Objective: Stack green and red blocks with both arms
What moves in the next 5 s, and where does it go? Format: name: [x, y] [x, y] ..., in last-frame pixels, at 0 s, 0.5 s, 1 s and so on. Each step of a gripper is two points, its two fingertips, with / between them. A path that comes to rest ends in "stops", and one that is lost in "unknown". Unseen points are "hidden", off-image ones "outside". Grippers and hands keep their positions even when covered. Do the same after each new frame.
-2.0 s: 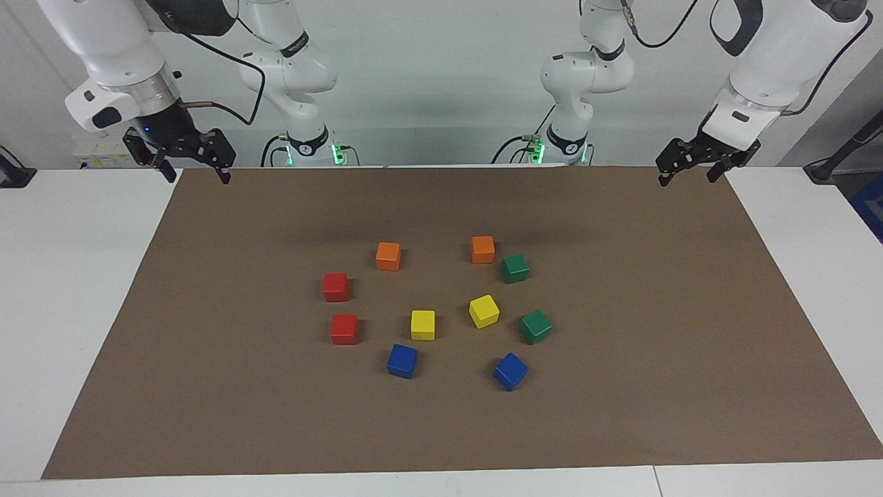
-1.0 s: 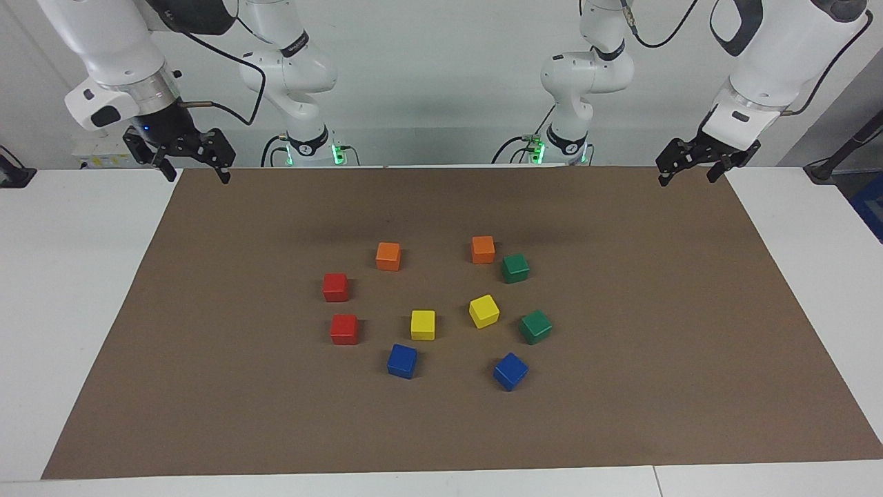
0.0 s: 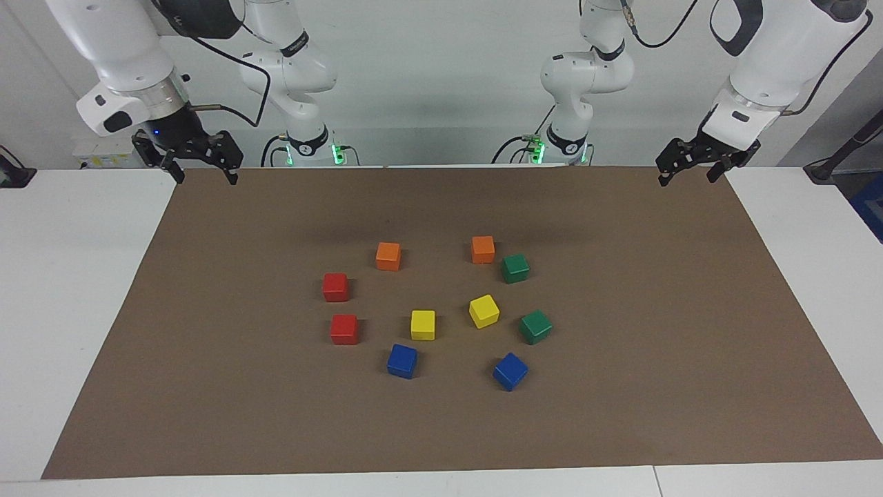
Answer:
robot's left gripper: [666, 182]/[711, 178] [666, 182]/[711, 178] [666, 182]/[711, 178] [666, 181]/[710, 177] [659, 181]/[703, 178] [597, 218]/[637, 211] [562, 253]/[598, 244] [528, 271]/[562, 262] [506, 275]/[540, 267] [504, 276]/[537, 268] [502, 281]/[533, 270]
robot's right gripper: [196, 183]/[245, 183] [250, 214]/[297, 213] [269, 243]/[314, 241] [283, 267]/[325, 269] [305, 270]/[345, 272] [308, 276]/[347, 279] [310, 276]/[347, 279] [310, 278]/[348, 280] [313, 281]/[350, 283] [319, 283]/[356, 284] [319, 286]/[353, 288]

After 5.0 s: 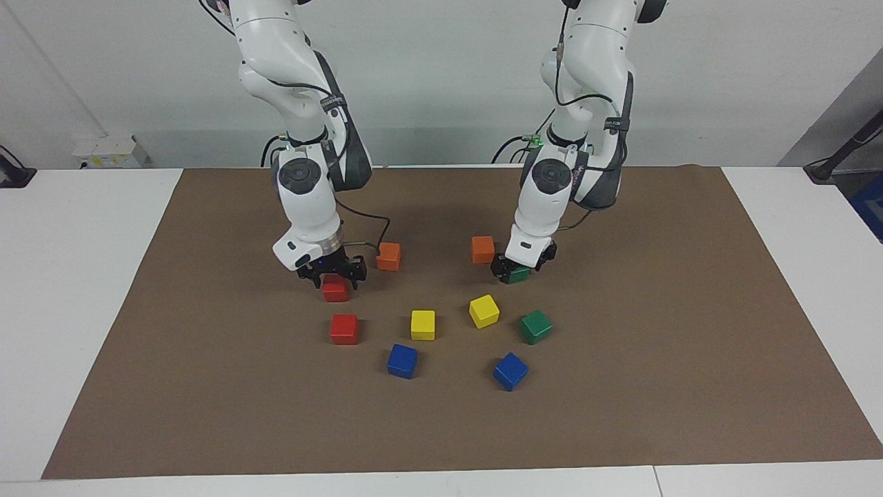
red block: [335, 287] [335, 287] [330, 290] [230, 298] [243, 301] stops
green block: [516, 269] [520, 268] [610, 275] [661, 279] [648, 283] stops
robot's left gripper: [502, 281]/[533, 270] [513, 275]/[531, 268] [619, 282]/[639, 279] [648, 283]/[669, 282] [635, 288]/[655, 287] [633, 290]/[653, 289] [633, 293]/[668, 289] [594, 306]/[623, 286] [551, 339]/[576, 313] [533, 342]/[562, 321] [528, 339]/[555, 323]
robot's right gripper: [319, 286]/[353, 288] [319, 285]/[350, 287] [315, 291]/[336, 292] [222, 298]/[246, 297] [234, 301]/[257, 299] [237, 305]/[260, 303] [238, 306]/[261, 304] [230, 307]/[264, 304] [230, 302]/[272, 299] [279, 302]/[323, 300] [316, 315]/[358, 314]

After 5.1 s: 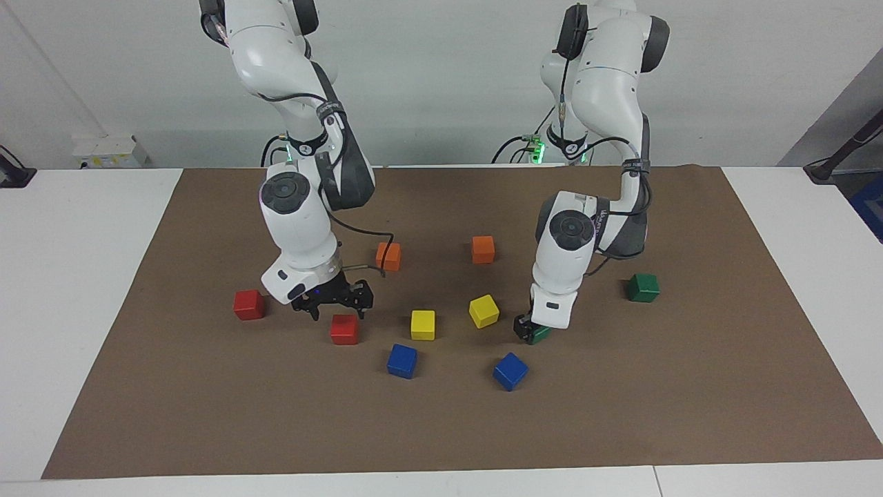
red block: [344, 329] [344, 329] [344, 329] [342, 329] [319, 320] [252, 302] [228, 290] [236, 292] stops
green block: [535, 326] [541, 320] [556, 308] [629, 273] [666, 269] [658, 275] stops
robot's left gripper: [529, 339]/[554, 324] [527, 336]/[544, 326] [549, 317]/[568, 306] [613, 280]/[635, 274] [651, 272]/[673, 273] [643, 277]/[665, 279] [643, 278]/[665, 279] [643, 280]/[665, 281] [643, 281]/[665, 282] [634, 278]/[671, 280] [646, 261]/[686, 263]
robot's right gripper: [318, 317]/[360, 316] [321, 326]/[361, 325] [325, 328]/[364, 327] [332, 328]/[355, 328] [310, 318]/[335, 318] [232, 294]/[259, 294] [225, 288]/[249, 287] [229, 290]/[254, 289] [231, 296]/[256, 294] [233, 296]/[257, 294] [226, 295]/[250, 293]

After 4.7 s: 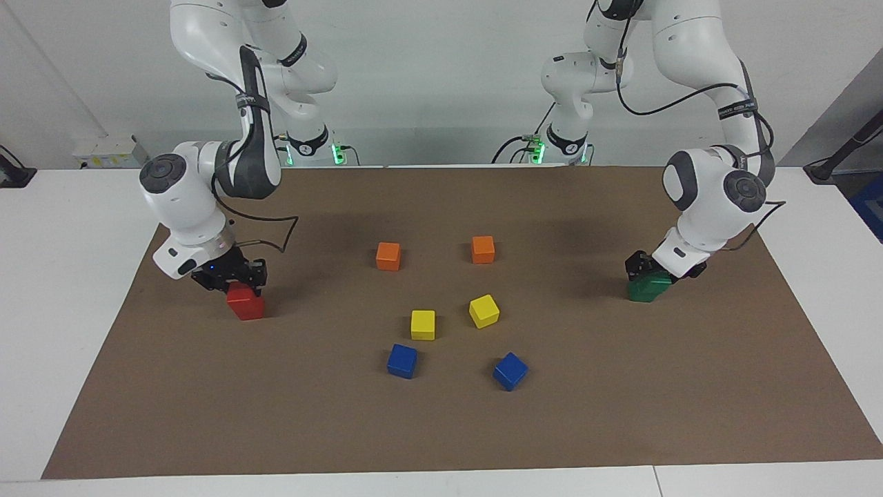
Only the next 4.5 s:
robot's left gripper: [636, 276]/[674, 278] [654, 243]/[694, 245] [671, 197]/[715, 198] [676, 183]/[721, 183] [667, 188]/[712, 187] [678, 185]/[723, 184] stops
robot's right gripper: [232, 295]/[255, 293] [228, 295]/[252, 293] [232, 294]/[255, 292] [232, 294]/[256, 292] [226, 292]/[267, 289] [219, 288]/[261, 285] [205, 265]/[252, 261] [196, 224]/[245, 220] [184, 174]/[235, 170] [181, 171]/[232, 169]

